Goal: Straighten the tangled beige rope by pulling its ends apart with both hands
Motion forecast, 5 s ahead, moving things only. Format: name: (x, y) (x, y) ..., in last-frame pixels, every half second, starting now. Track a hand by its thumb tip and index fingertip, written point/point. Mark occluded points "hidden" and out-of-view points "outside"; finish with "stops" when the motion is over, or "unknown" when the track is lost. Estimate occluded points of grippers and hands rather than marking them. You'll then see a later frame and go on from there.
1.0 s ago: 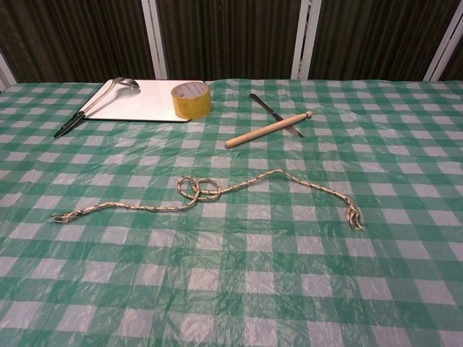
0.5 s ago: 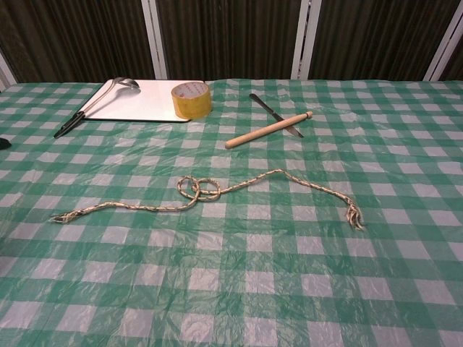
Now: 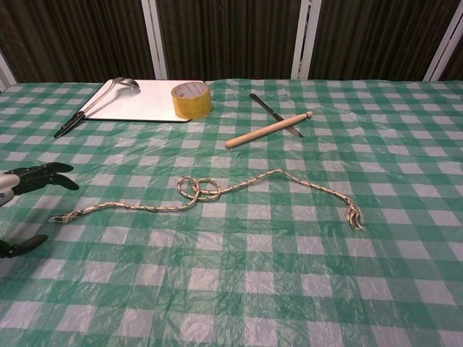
left robot hand: (46, 237)/(77, 188) (67, 220)/(85, 195) (74, 218)/(87, 203) (74, 217)/(80, 208) (68, 209)/(71, 205) (60, 201)/(62, 197) (55, 198)/(57, 193) (52, 197)/(55, 192) (52, 195)/(54, 191) (52, 195)/(54, 191) (47, 191)/(49, 187)
right robot hand: outside outside outside outside outside outside (384, 217)/(361, 186) (356, 213)/(336, 195) (360, 215)/(343, 201) (360, 213)/(353, 207) (359, 201)/(354, 199)

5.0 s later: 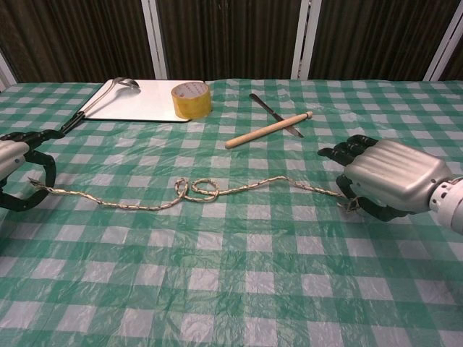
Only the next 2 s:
beige rope: (203, 198) (215, 193) (233, 176) (239, 175) (239, 195)
left robot hand: (47, 191)/(49, 187) (13, 170)/(15, 165) (1, 168)/(3, 163) (7, 177)/(9, 173) (17, 186)/(20, 181)
right robot hand: (359, 201)/(354, 199) (420, 166)/(414, 164) (462, 159)/(462, 155) (462, 171)/(462, 167) (462, 188)/(462, 184)

